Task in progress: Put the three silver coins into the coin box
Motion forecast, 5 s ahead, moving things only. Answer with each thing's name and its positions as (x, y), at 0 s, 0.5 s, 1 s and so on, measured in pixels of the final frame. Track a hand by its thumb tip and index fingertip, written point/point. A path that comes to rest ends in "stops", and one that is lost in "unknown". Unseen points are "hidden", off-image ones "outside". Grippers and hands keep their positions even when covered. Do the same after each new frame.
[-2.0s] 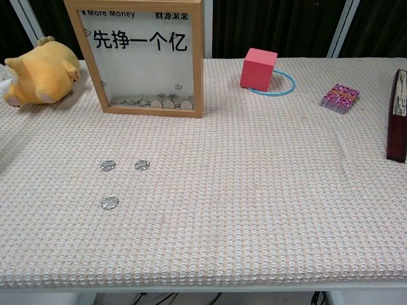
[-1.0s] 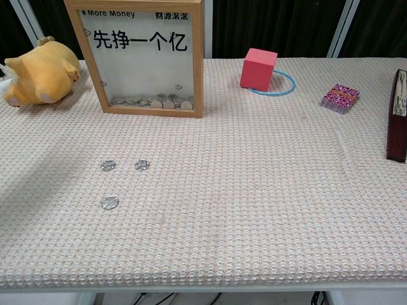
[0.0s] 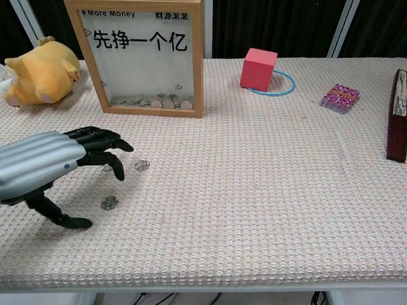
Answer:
silver coin: (110, 203) (110, 203) (110, 203) (110, 203) (110, 203) (110, 202) (110, 200) (109, 191) (98, 165) hidden hidden
left robot hand: (90, 224)/(121, 179) (95, 221)/(114, 189) (98, 217)/(114, 190) (101, 215)/(115, 196) (103, 212)/(114, 200) (105, 210)/(116, 201) (110, 205)/(116, 199) (111, 192)/(113, 185) (99, 167)/(99, 161) outside outside

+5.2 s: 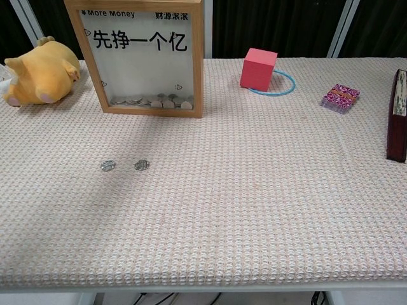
left robot hand: outside outside outside outside outside (87, 136)/(108, 108) (94, 171)/(109, 147) (101, 176)/(110, 157) (103, 175)/(110, 160) (106, 173)/(112, 163) (106, 172)/(113, 164)

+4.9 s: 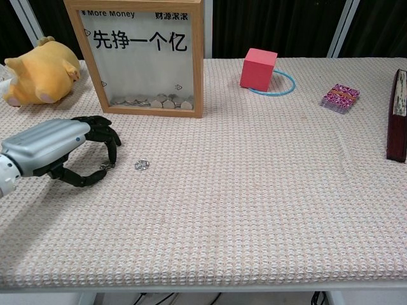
silver coin: (107, 166) (107, 165) (107, 163) (107, 159) (109, 157) (53, 47) hidden hidden (151, 100) (149, 99) (146, 99)
left robot hand: (106, 172)/(113, 164) (107, 170)/(113, 161) (108, 167)/(113, 158) (107, 161)/(109, 158) (109, 158)/(109, 154) (47, 47)/(45, 40) outside outside outside outside outside

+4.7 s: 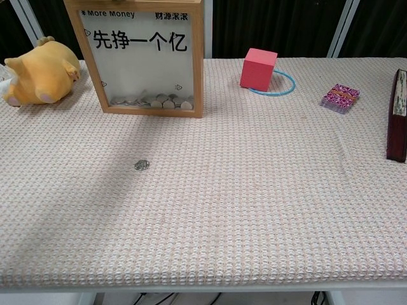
left robot hand: outside outside (109, 158)/(129, 125) (123, 179)/(137, 152) (131, 179)/(142, 156) (136, 176)/(144, 158) (139, 173)/(145, 161) (138, 171)/(144, 165) (138, 170)/(147, 165) (140, 168)/(147, 164) (143, 165)/(147, 159)

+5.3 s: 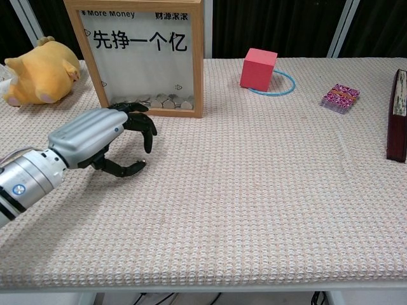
silver coin: (141, 161) (141, 160) (137, 140) (129, 100) hidden hidden hidden hidden hidden (153, 99) (153, 99)
left robot hand: (144, 163)/(148, 152) (143, 162)/(142, 157) (139, 142)/(137, 137) (130, 102)/(128, 97) outside outside outside outside outside outside outside

